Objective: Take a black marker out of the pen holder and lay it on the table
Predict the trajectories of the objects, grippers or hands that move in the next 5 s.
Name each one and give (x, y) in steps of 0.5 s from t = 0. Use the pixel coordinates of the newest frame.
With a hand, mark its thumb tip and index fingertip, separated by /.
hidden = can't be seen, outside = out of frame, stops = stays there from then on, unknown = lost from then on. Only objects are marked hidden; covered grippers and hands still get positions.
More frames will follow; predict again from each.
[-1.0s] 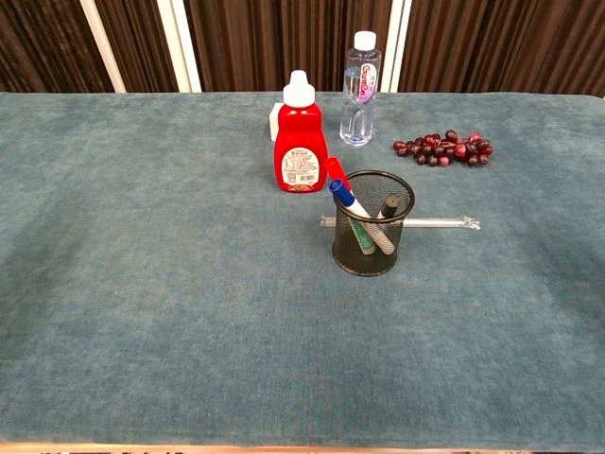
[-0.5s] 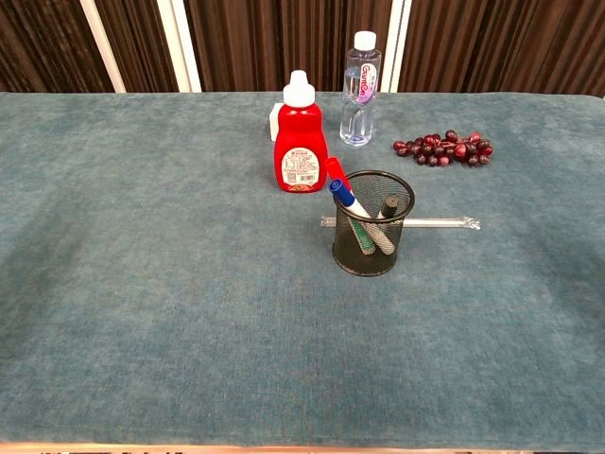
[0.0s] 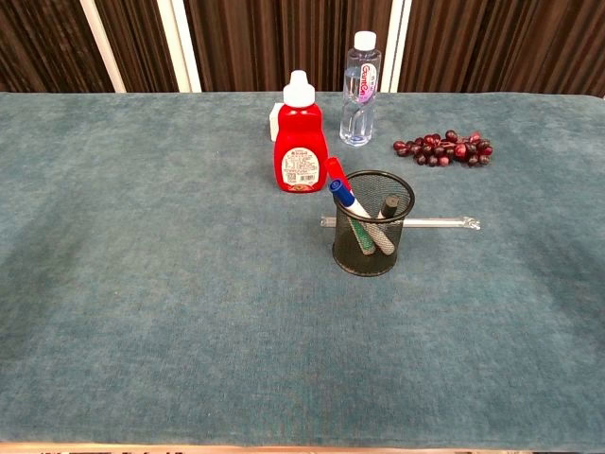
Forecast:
white marker with black cap: (379, 224) (379, 224) (379, 224) (379, 224) (379, 224) (379, 224) (379, 224) (379, 224) (381, 223) (386, 207) (404, 168)
robot hand with orange thumb: outside outside (540, 244)/(523, 109) (466, 220)/(450, 153) (419, 226)/(406, 166) (389, 224)/(380, 184) (382, 220)/(376, 189) (388, 217)/(385, 198) (389, 215)/(386, 197) (395, 197)/(391, 180) (416, 154)/(410, 138)

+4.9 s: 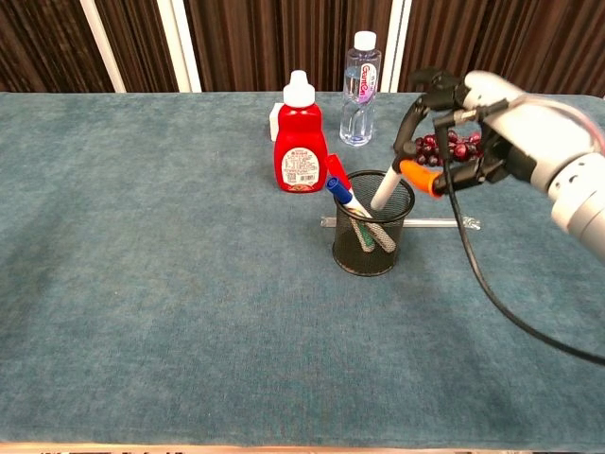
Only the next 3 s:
white marker with black cap: (393, 177) (449, 135) (492, 134) (496, 196) (517, 242) (526, 243) (526, 243)
robot hand with orange thumb: (403, 166)/(397, 149) (468, 109)/(461, 95) (507, 109)/(500, 91) (500, 173)/(496, 116) (521, 177)/(519, 68) outside outside

